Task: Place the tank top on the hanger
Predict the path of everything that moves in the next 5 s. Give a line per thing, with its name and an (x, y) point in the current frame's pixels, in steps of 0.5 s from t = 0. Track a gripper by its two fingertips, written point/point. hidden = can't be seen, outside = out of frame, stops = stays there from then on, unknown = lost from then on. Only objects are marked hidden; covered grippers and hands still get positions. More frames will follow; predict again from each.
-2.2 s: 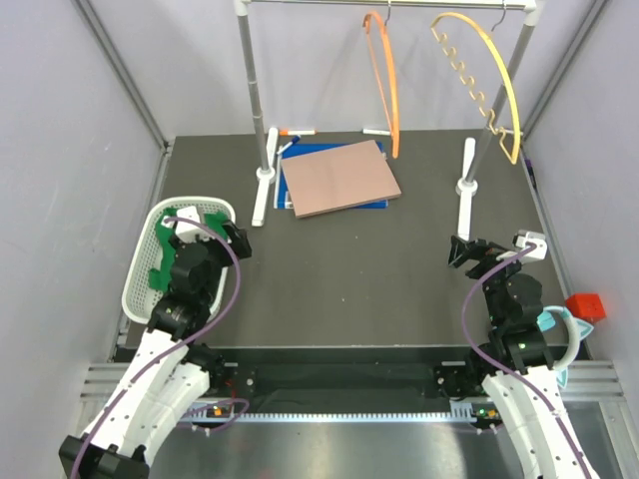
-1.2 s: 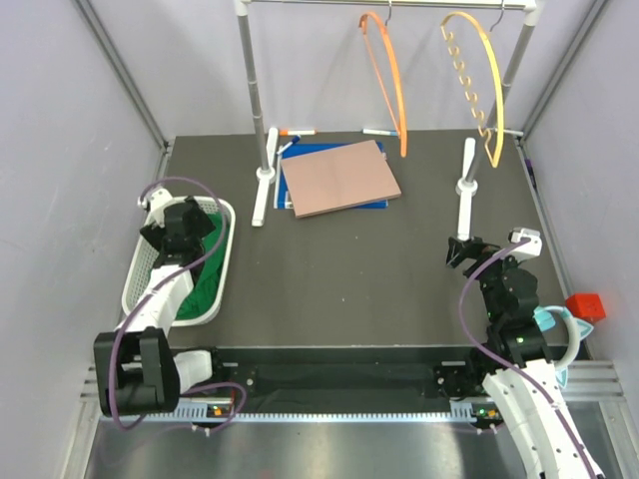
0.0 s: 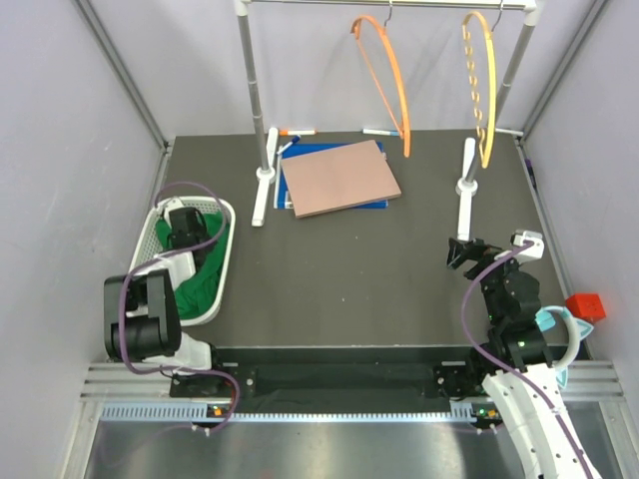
green tank top: (190, 261) (191, 249) (224, 215) (281, 203) (340, 261) (347, 267) (347, 267) (346, 267) (334, 263) (327, 259) (334, 259)
robot's left gripper: (206, 242)/(206, 242) (172, 198)/(172, 198) (177, 136)/(177, 136) (277, 128)/(277, 128) (307, 240)/(338, 251) (275, 265)/(305, 268) (276, 288)/(299, 289) (294, 286)/(294, 286) (293, 246)/(293, 246) (290, 232)/(290, 232) (372, 254)/(372, 254)
robot's right gripper: (452, 238)/(486, 245) (452, 238)/(486, 245) (451, 240)/(485, 248) (450, 242)/(484, 250) (441, 246)/(473, 252) (386, 262)/(414, 258) (373, 268)/(400, 266) (372, 273)/(399, 273) (361, 278)/(389, 278) (323, 246)/(350, 243) (393, 252)/(424, 258)

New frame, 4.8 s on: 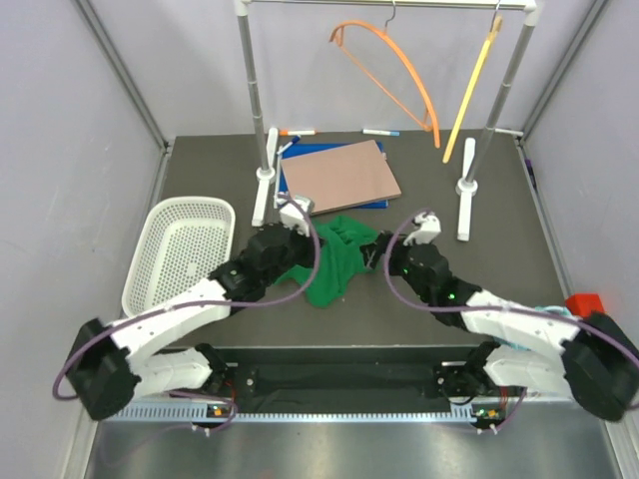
green tank top: (329, 259) (339, 259) (339, 258) (341, 256) (341, 255) (341, 255) (347, 258) (353, 260) (356, 261) (356, 261) (358, 241)
robot's left gripper: (324, 240)/(324, 240) (381, 256)/(406, 277) (280, 227)/(312, 230) (266, 242)/(299, 245) (263, 249)/(295, 250) (262, 248)/(294, 249) (267, 247)/(299, 250) (301, 257)/(326, 266) (306, 256)/(325, 261) (316, 255)/(324, 257) (318, 233)/(318, 233)
robot's right gripper: (362, 246)/(392, 248) (414, 250)/(444, 258) (360, 279)/(391, 274) (301, 299)/(330, 286) (301, 302)/(330, 290) (327, 293)/(330, 292) (362, 251)/(363, 251) (411, 258)/(411, 258) (409, 258)/(410, 258) (408, 259)/(409, 259) (408, 249)/(409, 249)

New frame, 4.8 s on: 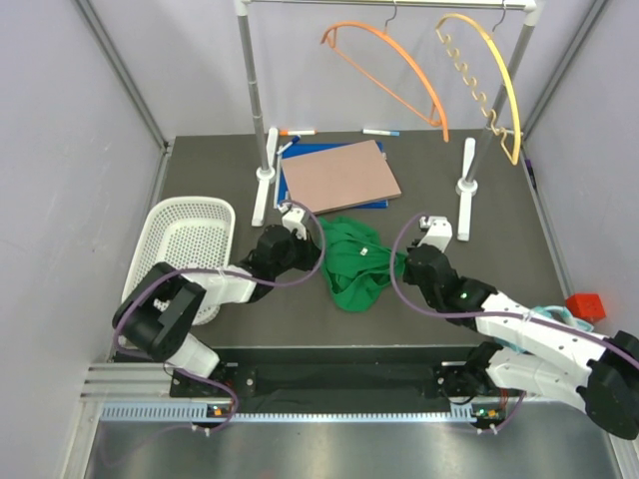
green tank top: (356, 261) (359, 210) (348, 247) (345, 255) stops
orange hanger: (390, 71) (390, 71) (390, 71) (390, 71) (390, 71) (390, 71) (390, 71) (390, 72) (401, 67) (390, 107) (360, 192)
robot's left gripper: (322, 251)/(322, 251) (301, 167)/(301, 167) (296, 251)/(296, 251) (296, 264)/(296, 264) (296, 262)/(296, 262) (295, 260)/(295, 260) (295, 260)/(295, 260) (295, 261)/(295, 261) (295, 262)/(295, 262) (295, 262)/(295, 262) (286, 263)/(286, 263)
robot's right gripper: (408, 258)/(409, 258) (421, 186)/(422, 186) (400, 261)/(426, 259) (410, 224)/(446, 215) (414, 140)/(464, 130) (424, 94)/(472, 79) (410, 104)/(444, 88) (422, 103)/(424, 102) (432, 102)/(435, 101) (431, 133)/(434, 132) (388, 234)/(390, 232)

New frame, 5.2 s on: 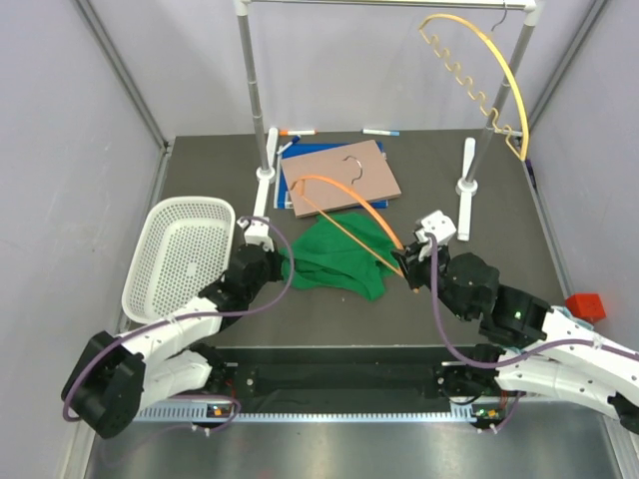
orange hanger: (353, 222) (359, 245) (348, 257) (349, 257) (349, 254) (340, 261) (333, 254) (324, 250) (315, 250) (315, 250) (310, 256)
robot's left gripper: (281, 255)/(281, 255) (264, 234)/(264, 234) (268, 232)/(268, 232) (268, 230)/(268, 230) (268, 234)/(268, 234) (283, 223)/(283, 223) (293, 222)/(295, 222) (271, 215)/(296, 220) (292, 211)/(312, 223) (308, 214)/(327, 226) (321, 218)/(322, 218)
robot's right gripper: (394, 249)/(396, 247) (404, 268)/(406, 266) (398, 276)/(400, 275) (395, 276)/(397, 275) (396, 273)/(398, 271) (378, 284)/(380, 282) (368, 277)/(370, 276) (363, 276)/(365, 275) (356, 278)/(358, 276) stops

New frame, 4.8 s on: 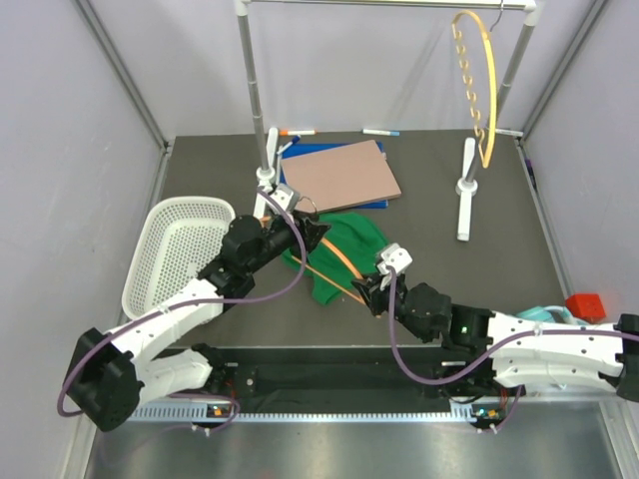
orange hanger: (313, 252) (304, 262) (302, 264) (303, 264) (304, 263) (304, 262) (302, 264) stops
robot's left gripper: (320, 217)/(330, 224) (314, 220)/(316, 221) (303, 229)/(305, 230) (297, 226)/(299, 226) (296, 226)/(298, 226) (293, 226)/(295, 226) (287, 226)/(289, 227) (286, 227)/(288, 228) (282, 226)/(284, 227) (278, 227)/(280, 227) (284, 229)/(287, 230)
robot's right gripper: (354, 277)/(356, 276) (348, 281)/(357, 275) (335, 289)/(365, 272) (292, 330)/(319, 312) (303, 311)/(329, 303) (324, 303)/(325, 303) (356, 306)/(357, 306) (381, 297)/(381, 297) (396, 298)/(396, 298) (386, 308)/(387, 308) (386, 293)/(386, 293)

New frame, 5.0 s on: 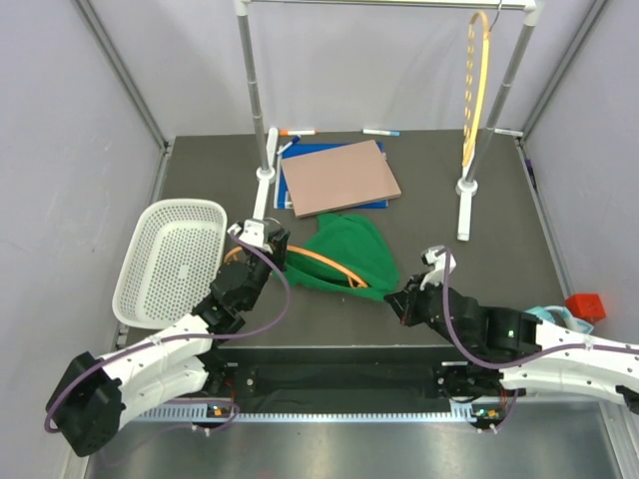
green tank top: (341, 258) (337, 256) (334, 256) (332, 257) (332, 259) (334, 261) (336, 262) (340, 259) (345, 244) (353, 205) (377, 171)
orange hanger: (298, 266) (298, 267) (300, 269) (305, 272) (310, 278) (310, 281) (317, 278) (338, 261) (350, 232) (350, 174) (387, 120)
robot's left gripper: (284, 229)/(286, 230) (286, 229)/(288, 230) (288, 230)/(290, 231) (298, 235)/(300, 236) (304, 239)/(306, 241) (309, 243)/(311, 244) (308, 243)/(314, 247) (287, 228)/(317, 243) (267, 222)/(301, 229) (263, 221)/(297, 227) (261, 220)/(296, 226)
robot's right gripper: (386, 295)/(387, 294) (367, 285)/(367, 285) (337, 276)/(337, 276) (315, 286)/(339, 271) (342, 284)/(368, 267) (352, 302)/(372, 288) (353, 302)/(355, 301) (372, 289)/(374, 288) (388, 262)/(390, 261) (385, 207)/(387, 206) (421, 140)/(424, 140)

